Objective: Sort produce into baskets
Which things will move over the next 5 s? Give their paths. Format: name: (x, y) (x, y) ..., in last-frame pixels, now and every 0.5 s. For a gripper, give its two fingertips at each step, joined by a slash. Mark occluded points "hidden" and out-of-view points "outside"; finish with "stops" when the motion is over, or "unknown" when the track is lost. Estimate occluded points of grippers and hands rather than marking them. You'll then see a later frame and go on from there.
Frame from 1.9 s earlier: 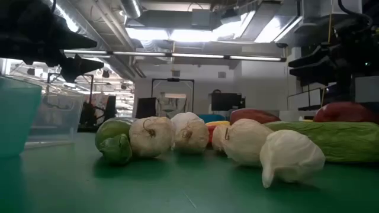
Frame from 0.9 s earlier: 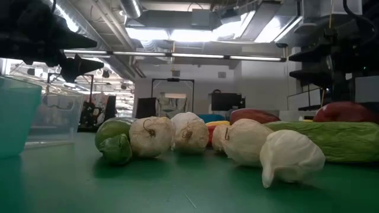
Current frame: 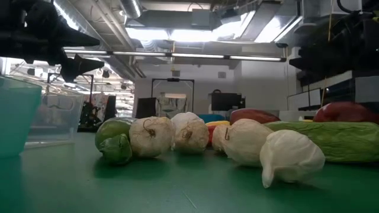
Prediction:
red apple: (347, 123) (347, 123) (347, 123) (347, 123) (347, 123) (347, 123) (347, 123) (349, 122) (350, 122) (352, 121) (339, 95)
robot's left gripper: (104, 63)/(99, 43) (104, 63)/(101, 41) (104, 36)/(94, 8) (108, 10)/outside (144, 27)/(141, 0) (142, 39)/(141, 14) (141, 44)/(140, 20) (139, 48)/(139, 24) stops
robot's right gripper: (301, 44)/(292, 54) (302, 41)/(293, 55) (306, 8)/(295, 26) outside (296, 35)/(289, 47) (352, 43)/(325, 62) (378, 52)/(336, 65) outside/(337, 102) outside/(330, 110) outside/(339, 118) (378, 88)/(332, 97)

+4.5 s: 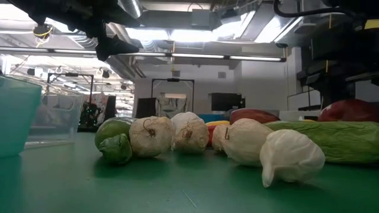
red apple: (352, 121) (339, 95) (298, 70) (288, 82) hidden hidden hidden hidden hidden hidden hidden
robot's left gripper: (139, 48)/(139, 25) (139, 48)/(139, 25) (139, 50)/(140, 28) (139, 51)/(141, 30) (138, 52)/(142, 31) (138, 52)/(142, 32) (138, 52)/(142, 32) (136, 57)/(140, 37) stops
robot's right gripper: outside/(339, 118) (378, 88)/(332, 97) (295, 51)/(289, 53) (283, 71)/(291, 71) (284, 105)/(296, 101) (282, 107)/(292, 103) (287, 107)/(295, 102) (268, 62)/(273, 71) (264, 13)/(250, 37) (260, 36)/(246, 48) (256, 89)/(241, 93)

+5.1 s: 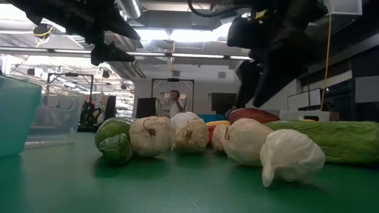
red apple: (255, 124) (250, 124) (260, 123) (260, 104) (256, 81) (271, 91) (287, 102) (294, 109) hidden hidden hidden
robot's left gripper: (135, 57)/(140, 37) (135, 58)/(140, 37) (135, 58)/(140, 37) (135, 58)/(140, 37) (134, 60)/(140, 40) (133, 60)/(140, 43) (133, 61)/(140, 44) (133, 61)/(140, 44) (133, 61)/(140, 44) (134, 60)/(140, 43) (143, 35)/(145, 15)
robot's right gripper: (259, 94)/(241, 98) (254, 96)/(237, 101) (269, 123)/(252, 128) (257, 101)/(245, 105) (249, 69)/(245, 73) (265, 87)/(265, 87) (281, 94)/(288, 93) (286, 104)/(293, 102) (285, 103)/(293, 101) (265, 82)/(272, 86) (253, 21)/(243, 41)

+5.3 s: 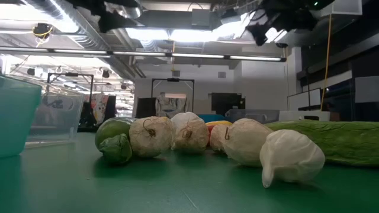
robot's left gripper: (136, 22)/(137, 4) (109, 12)/outside (119, 26)/outside (111, 14)/outside (95, 16)/outside (104, 39)/(96, 16) (104, 41)/(96, 17) (105, 49)/(98, 27) (105, 53)/(100, 32) stops
robot's right gripper: outside/(247, 17) outside outside outside outside outside/(319, 0) outside/(314, 10) outside/(308, 25) outside/(306, 24) outside/(297, 18) (306, 11)/(284, 37)

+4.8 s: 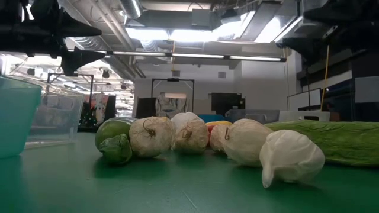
robot's left gripper: (105, 54)/(101, 33) (104, 59)/(101, 39) (104, 59)/(101, 39) (104, 59)/(101, 40) (103, 68)/(101, 49) stops
robot's right gripper: (305, 4)/(285, 32) (312, 20)/(287, 42) (309, 32)/(285, 51) (304, 33)/(284, 53) (302, 34)/(284, 54) (292, 39)/(281, 59) (283, 76)/(285, 86) (319, 87)/(329, 93) (308, 107)/(322, 111) (314, 130)/(324, 128) (308, 118)/(310, 117)

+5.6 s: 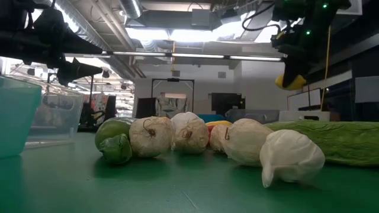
robot's right gripper: (286, 76)/(291, 76) (253, 81)/(258, 82) (252, 101)/(257, 101) (244, 85)/(251, 87) (290, 54)/(281, 72) (299, 102)/(306, 102) (293, 104)/(303, 107) (294, 108)/(307, 112) (300, 129)/(311, 128) (297, 124)/(302, 123) (252, 83)/(255, 82)

